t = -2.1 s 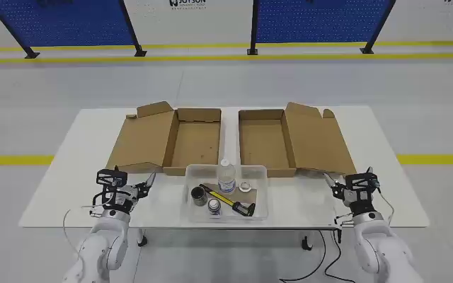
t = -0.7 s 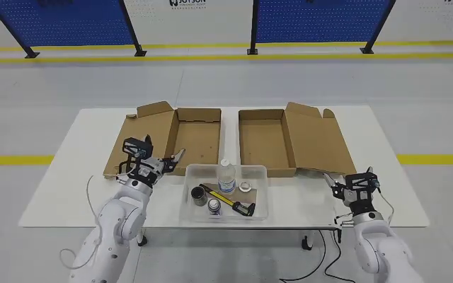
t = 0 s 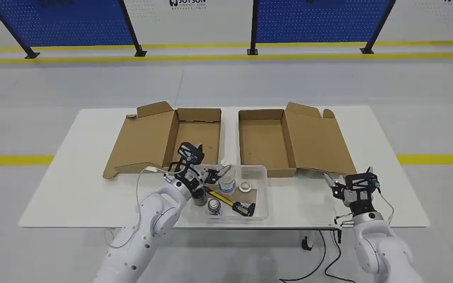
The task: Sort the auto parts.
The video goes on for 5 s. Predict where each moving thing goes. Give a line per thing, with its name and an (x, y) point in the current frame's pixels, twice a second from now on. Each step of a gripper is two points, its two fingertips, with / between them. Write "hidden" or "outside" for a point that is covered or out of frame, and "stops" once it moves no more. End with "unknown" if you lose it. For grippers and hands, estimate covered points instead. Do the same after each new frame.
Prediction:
clear water bottle: (226, 178) (226, 178) (226, 178) (228, 177) (228, 174) (224, 167) (217, 162) (207, 160) (202, 150) (200, 139) (195, 138)
robot's left gripper: (199, 146)/(231, 169) (211, 155)/(241, 181) (214, 159)/(243, 184) (216, 160)/(242, 184) (224, 164)/(239, 178) (223, 159)/(238, 172) (210, 150)/(227, 162) (196, 147)/(215, 160) (194, 142)/(212, 155) (192, 126)/(210, 136) (185, 129)/(203, 136)

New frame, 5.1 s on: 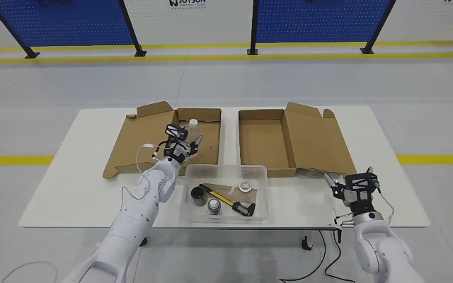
clear water bottle: (194, 137) (189, 139) (184, 143) (180, 147) stops
robot's left gripper: (184, 130)/(202, 137) (179, 132)/(196, 139) (175, 133)/(194, 141) (164, 131)/(196, 144) (160, 125)/(194, 139) (161, 128)/(196, 148) (182, 154)/(211, 184) (196, 180)/(217, 218) (207, 183)/(224, 214) (211, 188)/(224, 214) (213, 193)/(223, 214)

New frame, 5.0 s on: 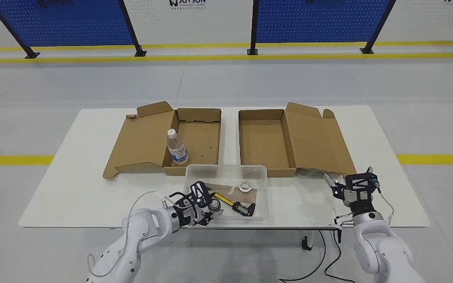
small dark spray can: (214, 207) (214, 208) (214, 208) (213, 209) (212, 209) (215, 205) (218, 200) (222, 194) (214, 180) (197, 158) (193, 153)
robot's left gripper: (213, 193)/(223, 214) (214, 194)/(223, 213) (215, 193)/(223, 212) (213, 193)/(224, 219) (216, 197)/(223, 213) (218, 193)/(225, 208) (219, 183)/(227, 198) (227, 180)/(234, 197) (217, 166)/(226, 180) (196, 145)/(208, 156) (187, 139)/(199, 149)

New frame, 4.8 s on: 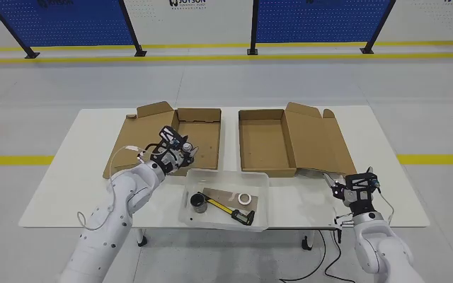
small dark spray can: (188, 152) (199, 154) (205, 152) (205, 154) (203, 156) stops
robot's left gripper: (187, 139)/(198, 149) (197, 141)/(208, 151) (203, 139)/(215, 148) (205, 142)/(215, 151) (204, 144)/(214, 153) (199, 139)/(219, 157) (201, 125)/(227, 151) (209, 153)/(227, 194) (209, 158)/(225, 200) (214, 166)/(222, 209) (217, 182)/(219, 205)

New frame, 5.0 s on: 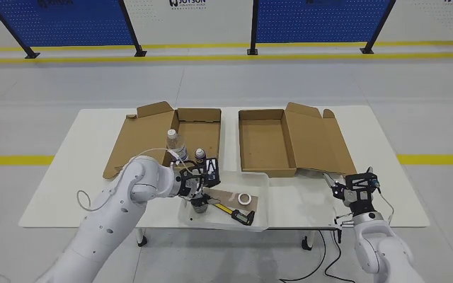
dark metal cylinder: (199, 203) (199, 203) (199, 203) (199, 203) (199, 203) (199, 203) (198, 203) (199, 203) (204, 199) (212, 193) (219, 190)
robot's left gripper: (217, 182)/(219, 205) (209, 187)/(209, 206) (206, 187)/(206, 203) (203, 186)/(202, 199) (203, 187)/(202, 200) (200, 189)/(198, 201) (200, 191)/(199, 202) (201, 197)/(200, 199) (204, 194)/(204, 195) (214, 185)/(214, 187) (220, 188)/(220, 190)

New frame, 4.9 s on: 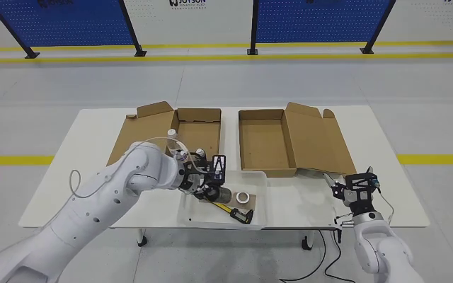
dark metal cylinder: (219, 195) (222, 173) (220, 144) (215, 140) (212, 139) (210, 143) (210, 146) (208, 148) (207, 150) (208, 153) (209, 154)
robot's left gripper: (219, 188)/(219, 189) (221, 166)/(221, 168) (219, 138)/(219, 139) (213, 131)/(213, 132) (212, 135)/(212, 136) (211, 139)/(211, 140) (210, 143)/(211, 144) (208, 141)/(208, 142) (205, 144)/(205, 146) (205, 148)/(206, 149) (206, 139)/(208, 151)

